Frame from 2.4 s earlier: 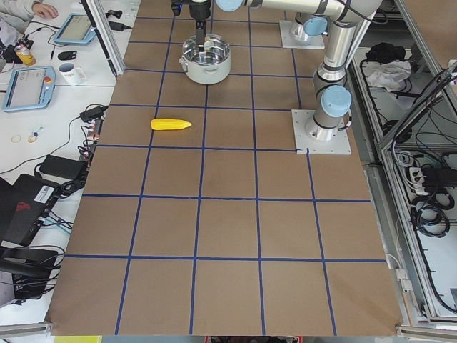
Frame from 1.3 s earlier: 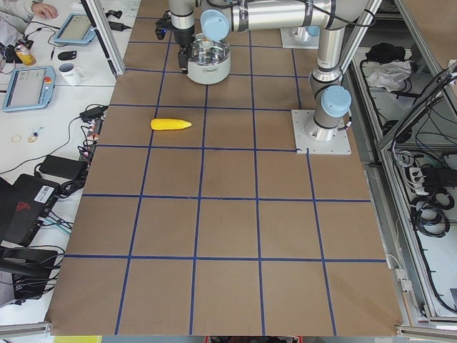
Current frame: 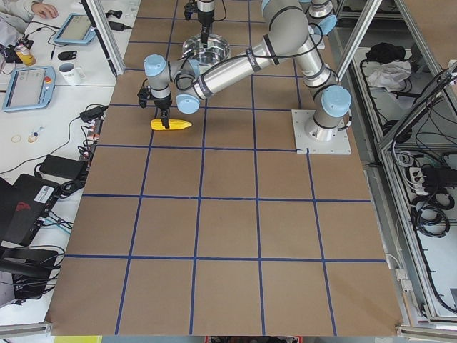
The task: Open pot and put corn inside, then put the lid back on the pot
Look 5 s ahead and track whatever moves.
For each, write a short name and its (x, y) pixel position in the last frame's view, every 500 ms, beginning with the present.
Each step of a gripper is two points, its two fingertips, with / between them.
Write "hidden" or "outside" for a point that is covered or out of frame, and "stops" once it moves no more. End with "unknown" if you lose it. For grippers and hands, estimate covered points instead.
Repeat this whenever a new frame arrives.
yellow corn cob: (171, 124) (169, 120) (167, 115) (170, 100) (182, 64) (192, 42) (198, 43) (205, 44) (205, 49) (205, 54) (205, 55)
glass pot lid: (206, 49) (206, 42) (205, 36) (204, 31) hidden hidden hidden hidden hidden hidden hidden
robot's left gripper: (168, 128)/(168, 114) (171, 133)/(171, 119) (170, 130)/(170, 123) (168, 106)/(168, 99) (179, 64)/(179, 60) (194, 45)/(194, 40) (202, 42)/(202, 38) (205, 50)/(206, 45) (208, 54)/(209, 49) (208, 47)/(210, 36) (213, 36)/(215, 24)
robot's right gripper: (205, 48)/(207, 37) (203, 46)/(205, 39) (202, 42)/(203, 36) (204, 19)/(206, 14) outside outside stops

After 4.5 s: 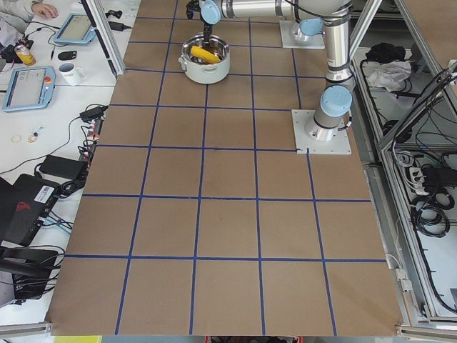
glass pot lid: hidden hidden (210, 8) (204, 31) (203, 42) (204, 44) stops
robot's left gripper: (208, 48)/(210, 37) (213, 37)/(215, 24) (202, 44)/(205, 32) (195, 52)/(197, 40) (193, 61)/(194, 48) stops
robot's right gripper: outside outside (207, 4)/outside (200, 32)/(202, 27) (203, 42)/(204, 36) stops

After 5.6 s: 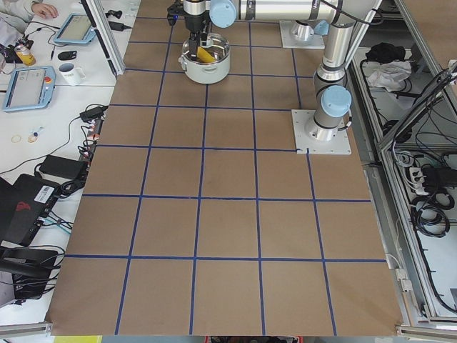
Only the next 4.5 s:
robot's left gripper: (195, 61)/(197, 48) (195, 61)/(198, 48) (195, 61)/(198, 48) (195, 60)/(198, 47) (195, 60)/(198, 47) (196, 60)/(198, 47) (204, 57)/(206, 44) stops
robot's right gripper: (204, 46)/(205, 39) (203, 46)/(204, 40) (203, 46)/(204, 39) (207, 26)/(209, 15) outside outside stops

